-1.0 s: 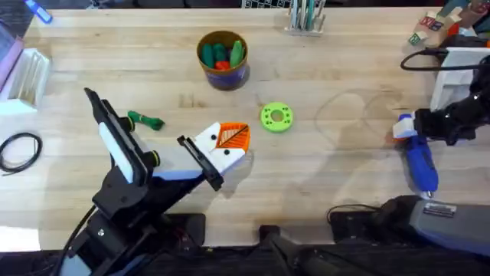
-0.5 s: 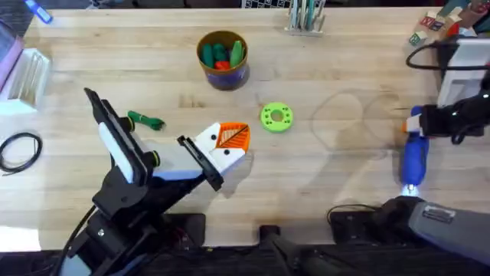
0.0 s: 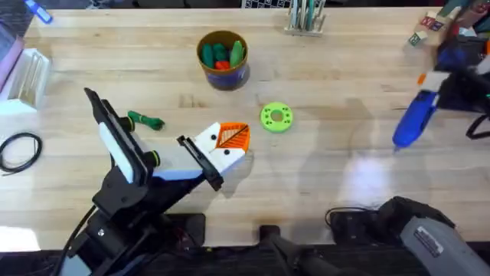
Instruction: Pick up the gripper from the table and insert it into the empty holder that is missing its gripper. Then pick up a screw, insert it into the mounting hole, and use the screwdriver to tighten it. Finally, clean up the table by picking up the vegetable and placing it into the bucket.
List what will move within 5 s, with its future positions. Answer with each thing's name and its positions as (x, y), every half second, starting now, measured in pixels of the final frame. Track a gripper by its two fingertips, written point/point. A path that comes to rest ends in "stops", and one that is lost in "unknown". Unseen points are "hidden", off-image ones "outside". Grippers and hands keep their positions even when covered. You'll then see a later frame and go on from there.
blue electric screwdriver: (425, 100) (335, 72) (245, 43) (209, 45) (199, 54) (201, 57) (199, 56) (197, 56) (195, 56) (193, 53) (218, 39)
right gripper: (419, 81)/(438, 80) (322, 51)/(340, 43) (225, 21)/(243, 7) (184, 28)/(201, 6) (174, 41)/(190, 20) (176, 46)/(192, 25) (173, 45)/(190, 24) (172, 46)/(189, 25) (171, 48)/(187, 27) (168, 42)/(184, 22) (194, 15)/(211, 11)

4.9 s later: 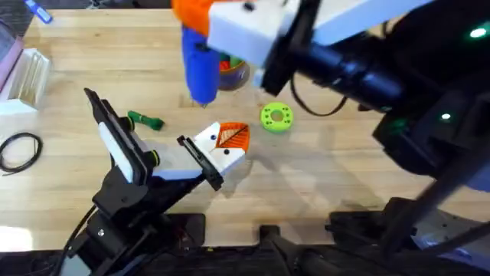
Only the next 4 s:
blue electric screwdriver: (199, 31) (293, 72) (349, 102) (355, 96) stops
left gripper: (247, 124)/(249, 127) (247, 124)/(249, 127) (247, 124)/(249, 127) (245, 123)/(251, 129) (233, 112)/(262, 138) (213, 87)/(232, 114) (191, 67)/(192, 92) (166, 81)/(155, 109) (145, 93)/(126, 123)
right gripper: (173, 3)/(191, 0) (276, 64)/(292, 57) (337, 106)/(351, 95) (331, 108)/(354, 91) (310, 93)/(357, 74) (301, 87)/(353, 66) (296, 86)/(348, 63) stops

